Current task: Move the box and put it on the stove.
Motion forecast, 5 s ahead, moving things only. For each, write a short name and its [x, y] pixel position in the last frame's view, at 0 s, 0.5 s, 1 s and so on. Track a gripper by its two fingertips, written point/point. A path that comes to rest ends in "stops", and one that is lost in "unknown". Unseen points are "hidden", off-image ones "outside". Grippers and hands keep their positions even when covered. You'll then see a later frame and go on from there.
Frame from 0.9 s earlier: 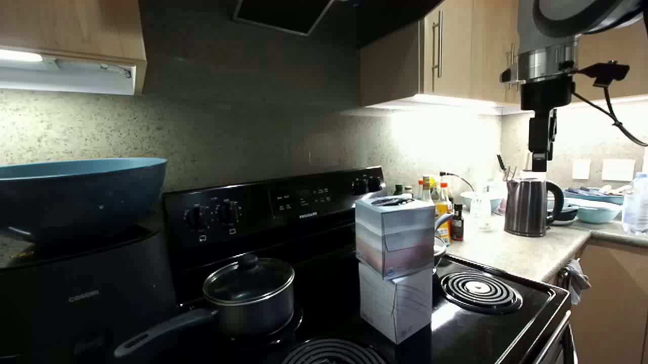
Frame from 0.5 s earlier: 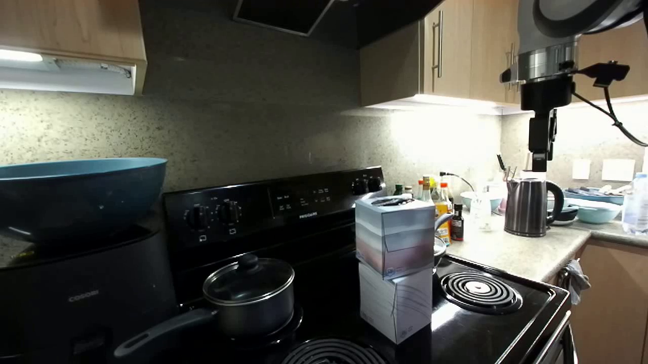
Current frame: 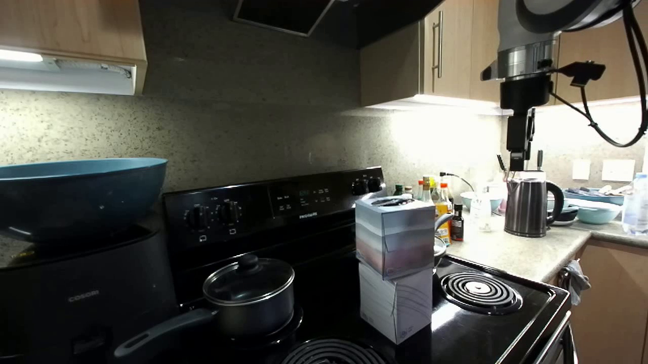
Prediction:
gripper: [525, 160]/[518, 171] [484, 159]/[476, 171] [467, 167]/[453, 172] [431, 173]/[405, 177] [437, 186]/[410, 190] [439, 203]/[411, 208] [426, 209]/[412, 211] [425, 207]/[407, 210] [429, 200]/[400, 205] [427, 195]/[398, 199] [426, 194]/[397, 198]

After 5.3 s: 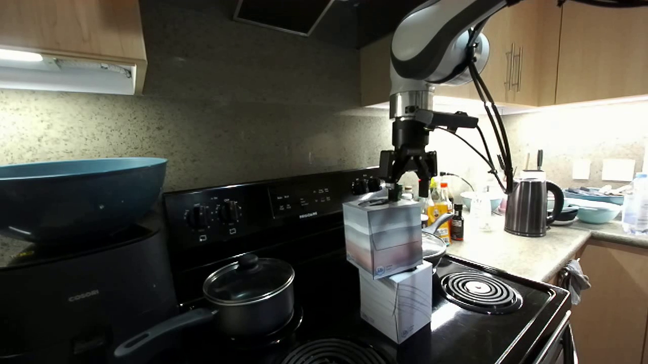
pink and gray striped tissue box: [383, 237] [382, 235] [379, 228] [367, 215] [356, 225] [355, 221] [353, 217] [353, 227] [358, 255] [365, 265] [371, 274]
white patterned tissue box: [396, 294] [396, 294] [396, 294] [395, 294] [394, 294] [399, 295] [403, 296] [404, 296] [405, 296] [408, 298] [410, 299]
gripper: [423, 197]/[394, 201] [409, 208]/[387, 212] [401, 209]/[392, 211] [386, 193]/[385, 193] [370, 206]/[369, 207] [365, 205]/[363, 206] [366, 195]/[365, 196] [366, 207]/[365, 208] [372, 231]/[370, 232] [379, 240]/[378, 241] [389, 248]/[382, 253]

